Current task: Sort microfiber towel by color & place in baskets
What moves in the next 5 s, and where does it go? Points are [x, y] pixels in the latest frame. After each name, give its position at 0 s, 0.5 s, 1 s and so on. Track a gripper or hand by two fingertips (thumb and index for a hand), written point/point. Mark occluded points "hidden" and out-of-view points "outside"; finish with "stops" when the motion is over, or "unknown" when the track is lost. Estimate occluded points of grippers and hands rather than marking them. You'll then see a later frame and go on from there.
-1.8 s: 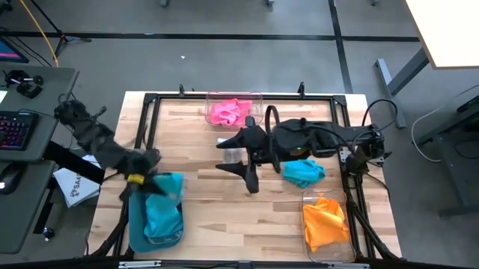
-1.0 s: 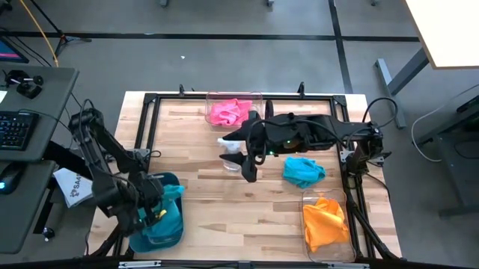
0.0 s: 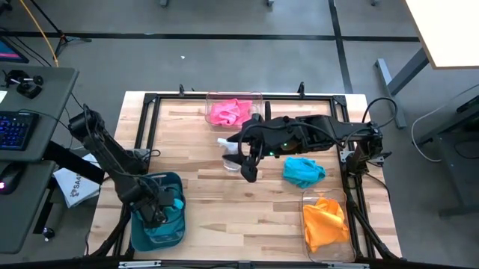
teal microfiber towel: [303, 172] [303, 172] [303, 172] [304, 172] [305, 173] [300, 172] [249, 148] [210, 158] [197, 169] stops
robot's left gripper: [162, 205]/[162, 205] [163, 209]/[163, 214] [162, 200]/[161, 208] [186, 176]/[186, 182] [191, 168]/[191, 175] [200, 157]/[199, 164] [188, 151]/[182, 160] [192, 148]/[187, 158] [197, 164]/[190, 174] [203, 175]/[194, 185] [199, 177]/[198, 178]
robot's right gripper: [224, 156]/[228, 141] [225, 153]/[230, 139] [238, 156]/[244, 142] [277, 160]/[286, 149] [291, 173]/[302, 168] [291, 173]/[299, 171] [245, 149]/[246, 148] [217, 152]/[217, 152] [197, 168]/[197, 168] [196, 171]/[196, 171] [197, 173]/[196, 166]

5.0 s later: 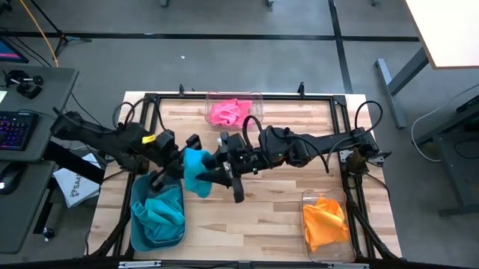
teal microfiber towel: [197, 173] [170, 172] [155, 211] [159, 211] stops
robot's left gripper: [199, 177]/[198, 178] [170, 172]/[170, 172] [152, 215]/[152, 215] [164, 199]/[165, 201] [164, 200]/[163, 209] [197, 147]/[198, 156] [197, 142]/[197, 142] stops
robot's right gripper: [197, 173]/[196, 166] [221, 164]/[220, 148] [234, 159]/[239, 144] [234, 150]/[241, 136] [234, 153]/[240, 139] [234, 157]/[239, 142] [242, 154]/[247, 141] [272, 166]/[273, 165] [269, 158]/[269, 158] [280, 151]/[280, 151] [292, 152]/[292, 152]

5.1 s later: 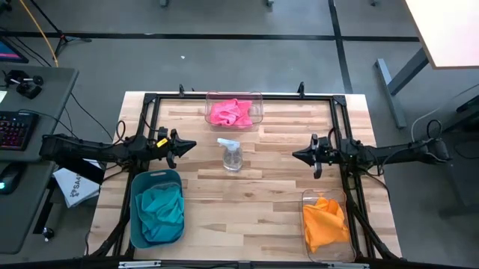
robot's right gripper: [292, 154]/[292, 154] [295, 156]/[295, 156] [302, 151]/[302, 151] stops

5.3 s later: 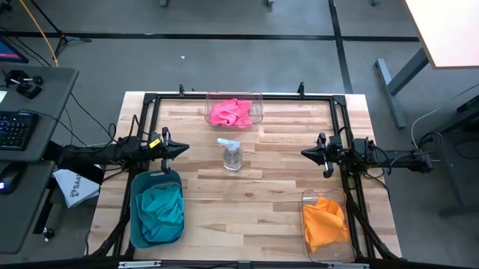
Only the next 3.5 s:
human hand: outside outside outside outside outside [0, 196]/[6, 186] [0, 185]/[7, 176] [0, 173]/[9, 167]

